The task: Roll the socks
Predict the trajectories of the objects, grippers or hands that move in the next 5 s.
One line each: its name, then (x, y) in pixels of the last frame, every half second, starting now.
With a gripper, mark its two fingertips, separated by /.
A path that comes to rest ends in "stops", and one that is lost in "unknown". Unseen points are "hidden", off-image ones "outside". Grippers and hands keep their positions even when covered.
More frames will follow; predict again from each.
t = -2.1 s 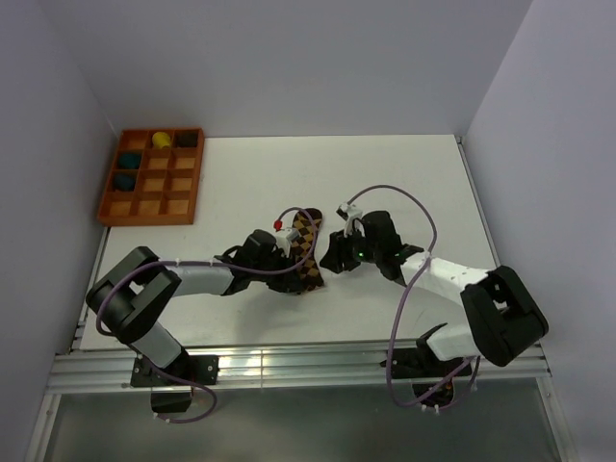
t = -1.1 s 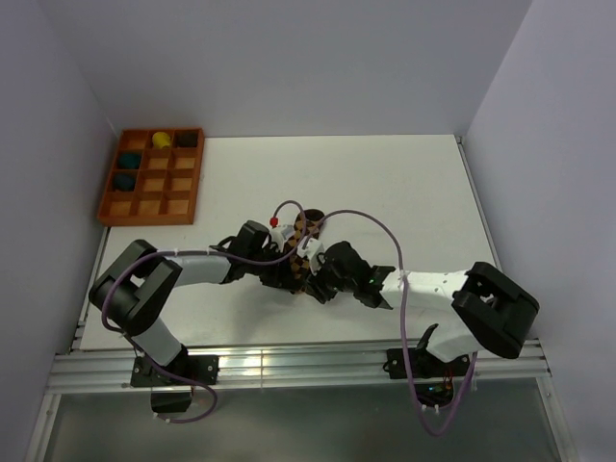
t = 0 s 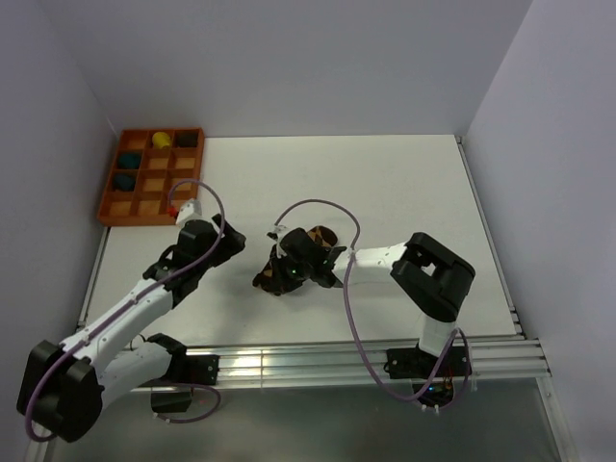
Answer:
brown argyle sock: (292, 259) (293, 263) (293, 264) (298, 261) (304, 258) (302, 255) (303, 252) stops
robot's left gripper: (223, 249)/(243, 237) (243, 290)/(256, 276) (247, 288)/(256, 278) (256, 277)/(256, 276) (262, 265)/(263, 265) (262, 266)/(262, 265) (260, 266)/(261, 266) (265, 263)/(265, 263) (265, 263)/(265, 263) (265, 264)/(265, 263) (255, 266)/(267, 260)
robot's right gripper: (271, 289)/(271, 289) (265, 291)/(265, 291) (263, 291)/(263, 291) (264, 290)/(264, 290) (277, 275)/(284, 273) (303, 254)/(311, 255) (301, 247)/(308, 247) (285, 269)/(293, 264) (273, 275)/(282, 270) (275, 271)/(275, 271) (286, 267)/(286, 267)

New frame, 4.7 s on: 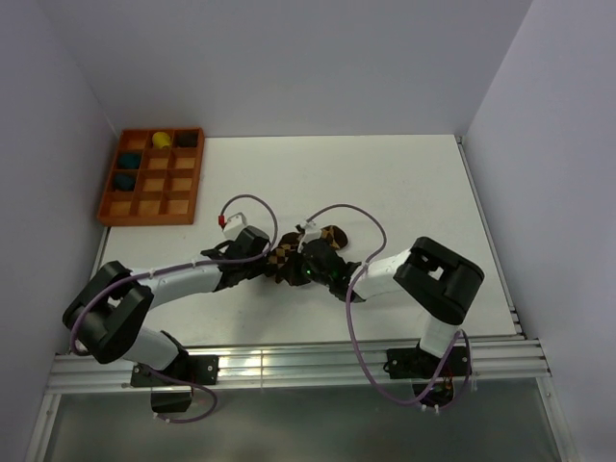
robot's left gripper: (261, 265)/(266, 263) (253, 269)/(265, 262) (253, 267)/(265, 256) (254, 263)/(264, 253) (259, 261)/(269, 250) (263, 256)/(265, 254) (261, 256)/(264, 254) (261, 258)/(264, 256) (262, 258)/(265, 256) (262, 258)/(264, 256) (251, 264)/(267, 252)

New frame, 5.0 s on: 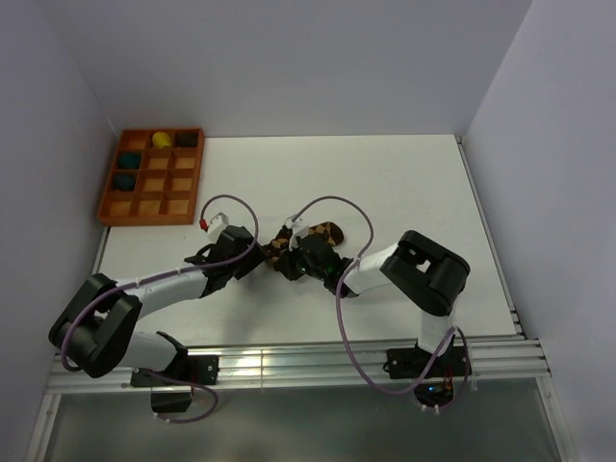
robot's left gripper: (251, 263)/(266, 251) (255, 259)/(270, 248) (260, 262)/(273, 252) (266, 256)/(274, 250) (273, 254)/(276, 252) (272, 256)/(275, 254) (273, 256)/(275, 255) (273, 256)/(275, 255) (261, 262)/(278, 251) (254, 263)/(270, 250) (262, 262)/(276, 251)
robot's right gripper: (276, 264)/(277, 263) (281, 265)/(282, 265) (282, 265)/(283, 265) (283, 265)/(284, 265) (286, 262)/(293, 261) (280, 267)/(291, 258) (279, 272)/(290, 262) (281, 266)/(284, 264) (278, 268)/(279, 268) (285, 265)/(286, 265) (287, 265)/(288, 265)

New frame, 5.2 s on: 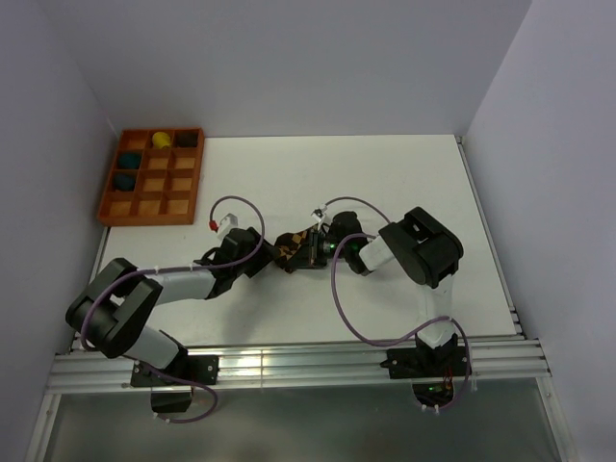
robot's left gripper: (265, 261)/(278, 250) (275, 254)/(276, 252) (276, 254)/(277, 253) (277, 254)/(278, 253) (277, 254)/(278, 253) (264, 260)/(278, 250) (259, 260)/(275, 246) (265, 261)/(280, 249) (271, 255)/(284, 245) (276, 250)/(288, 240) (283, 245)/(288, 241)
robot's right gripper: (287, 264)/(288, 265) (288, 264)/(289, 264) (289, 250)/(299, 245) (286, 265)/(296, 255) (285, 268)/(292, 259) (289, 261)/(289, 261) (293, 258)/(293, 258) stops

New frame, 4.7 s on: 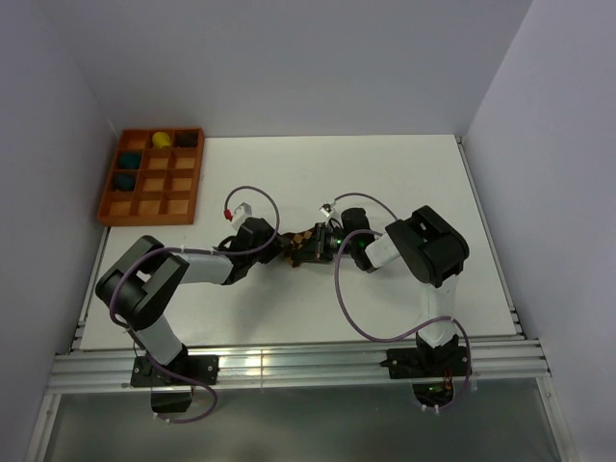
robot's left gripper: (280, 247)/(288, 241) (284, 245)/(289, 242) (283, 248)/(288, 245) (283, 249)/(288, 246) (280, 249)/(285, 245) (265, 260)/(282, 246) (267, 259)/(283, 246) (275, 255)/(290, 244) (284, 248)/(293, 242) stops
robot's right gripper: (293, 258)/(294, 258) (298, 253)/(305, 253) (292, 261)/(303, 254) (289, 262)/(300, 254) (290, 258)/(291, 257) (293, 256)/(293, 256) (300, 256)/(300, 256) (299, 255)/(299, 255) (300, 255)/(300, 255) (304, 252)/(312, 252) (294, 258)/(306, 250)

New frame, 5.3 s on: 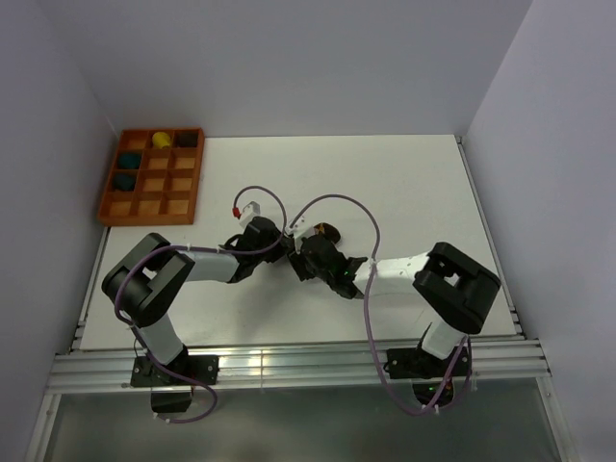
robot's left gripper: (288, 246)/(292, 243) (285, 244)/(290, 241) (274, 253)/(292, 240) (270, 256)/(288, 243) (274, 249)/(290, 237) (277, 245)/(291, 235) (286, 243)/(289, 240) stops
robot's right gripper: (294, 262)/(305, 253) (296, 254)/(298, 252) (299, 252)/(299, 252) (301, 250)/(301, 250) (301, 249)/(301, 249) (299, 253)/(299, 253) (303, 250)/(307, 249) (296, 249)/(306, 242) (290, 261)/(300, 251) (295, 255)/(295, 255) (290, 260)/(300, 251)

